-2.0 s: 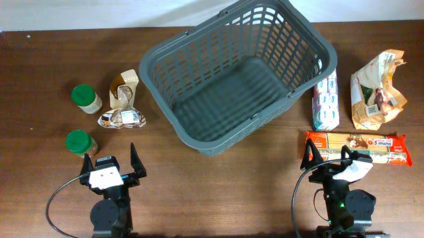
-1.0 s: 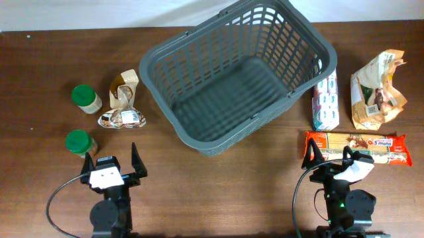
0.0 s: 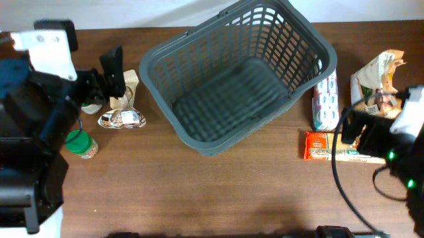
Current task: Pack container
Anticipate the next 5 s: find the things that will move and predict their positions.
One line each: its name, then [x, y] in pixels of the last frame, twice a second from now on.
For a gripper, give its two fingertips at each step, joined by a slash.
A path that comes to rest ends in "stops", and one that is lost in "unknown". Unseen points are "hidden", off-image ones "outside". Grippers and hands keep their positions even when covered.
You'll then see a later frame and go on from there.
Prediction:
grey plastic basket: [237, 76] [237, 76] [237, 76] [237, 76] [240, 64] [246, 60] [246, 60] [238, 60] [227, 59] stops
robot's left gripper: [67, 48]/[118, 48] [158, 63]/[158, 63] [234, 143]/[234, 143] [244, 161]/[244, 161] [215, 134]/[215, 134] [188, 119]/[188, 119] [178, 116]/[178, 116] [123, 89]/[123, 89] [119, 89]/[121, 89] [106, 91]/[134, 89] [113, 96]/[142, 95]
robot's right gripper: [346, 110]/[392, 119] [343, 76]/[343, 76] [320, 60]/[320, 60] [315, 64]/[315, 64] [311, 74]/[311, 74] [302, 76]/[302, 76] [369, 33]/[369, 33] [331, 50]/[331, 50] [323, 60]/[323, 60] [390, 63]/outside [371, 87]/[404, 95]

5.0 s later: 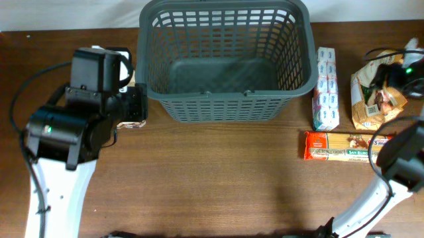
orange and cream food bag: [377, 91] [374, 89] [374, 61] [323, 32] [278, 48] [260, 61] [259, 70] [259, 75] stops
tissue multipack: [325, 89] [325, 89] [325, 89] [325, 89] [325, 89] [325, 89] [325, 89] [325, 89] [325, 89] [332, 82] [350, 63]
robot's left gripper: [113, 96]/[142, 95] [117, 104]/[145, 104] [111, 104]/[153, 104] [111, 102]/[153, 102] [112, 102]/[154, 102] [113, 103]/[154, 102] [113, 101]/[155, 101] [113, 102]/[155, 102] [113, 99]/[155, 98] [113, 98]/[155, 98] [118, 100]/[159, 99]
robot's right gripper: [371, 87]/[404, 95] [367, 101]/[369, 102] [398, 58]/[399, 59] [321, 23]/[322, 23] [273, 51]/[274, 51] [264, 84]/[265, 84] [254, 51]/[287, 51] [416, 30]/outside [347, 88]/[377, 104] [318, 84]/[343, 90] [319, 105]/[323, 106]

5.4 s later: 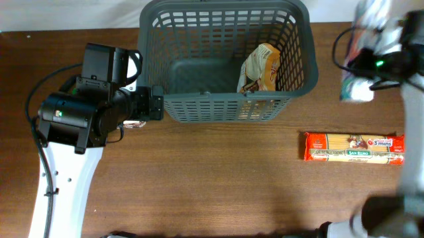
tissue multipack: [364, 48] [262, 29] [225, 33] [213, 41] [211, 47] [210, 53] stops
robot's left gripper: [118, 99]/[159, 99] [89, 84]/[133, 79] [24, 106]/[63, 81] stops
robot's right gripper: [355, 64]/[360, 65] [284, 56]/[288, 52] [238, 49]/[240, 45] [226, 38]/[228, 34] [222, 48]/[229, 33] [249, 28]/[271, 7] [387, 80]/[415, 98] [350, 123]/[363, 152] [349, 138]/[356, 167] [356, 139]/[363, 166] [361, 150]/[361, 151]

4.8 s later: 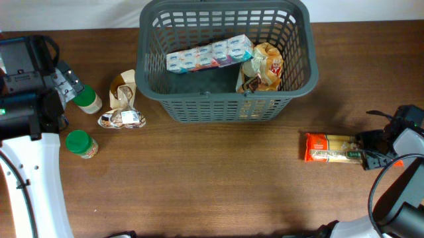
spaghetti packet with red ends: [358, 149] [350, 143] [368, 53] [300, 65] [233, 77] [213, 79] stops
crumpled brown and cream pouch: [123, 100] [123, 100] [123, 100] [123, 100] [123, 100] [123, 100] [123, 100] [123, 101] [122, 103] [122, 105] [109, 67]
robot's left gripper: [24, 107]/[63, 81] [24, 107]/[63, 81] [24, 107]/[63, 81] [24, 107]/[63, 81] [24, 107]/[63, 81] [24, 107]/[63, 82] [32, 105]/[70, 80] [83, 93]/[106, 85] [121, 111]/[144, 110] [126, 117]/[127, 117] [111, 72]/[111, 72]
robot's right gripper: [357, 144]/[362, 163] [355, 142]/[355, 142] [375, 47]/[375, 47] [276, 46]/[276, 45] [253, 15]/[253, 15] [260, 24]/[281, 5] [408, 52]/outside [409, 67]/outside [403, 72]/outside stops

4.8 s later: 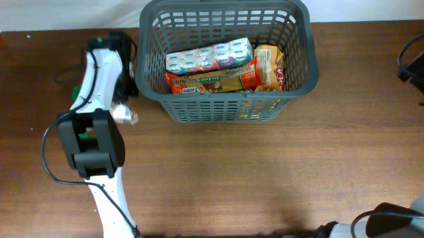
crumpled brown and cream pouch: [120, 94] [93, 28] [190, 28] [204, 52] stops
robot's left gripper: [122, 106]/[122, 106] [95, 5]/[95, 5] [200, 14]/[200, 14] [191, 21]/[208, 51] [3, 31]/[58, 28] [48, 99]/[81, 86] [73, 107]/[101, 96] [86, 108]/[109, 100] [90, 110]/[107, 104] [63, 44]/[85, 39] [179, 13]/[197, 37]

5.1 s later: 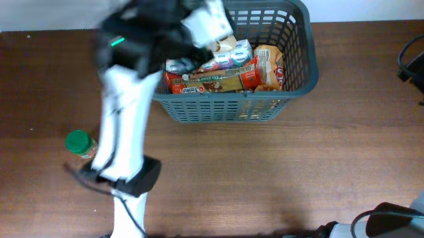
crumpled brown and cream pouch: [202, 50] [202, 52] [196, 60] [191, 68] [187, 73] stops
spice jar with green lid: [81, 143] [81, 143] [81, 143] [81, 143] [81, 143] [81, 143] [82, 143] [84, 143] [85, 143] hidden [196, 31]
robot's left gripper: [198, 31]/[210, 54] [193, 90]/[198, 108] [185, 90]/[194, 116] [128, 7]/[167, 31] [35, 69]/[78, 62] [54, 145]/[87, 131] [72, 153]/[101, 141] [79, 159]/[105, 147] [83, 156]/[101, 148] [50, 79]/[71, 72] [184, 19]/[199, 42]

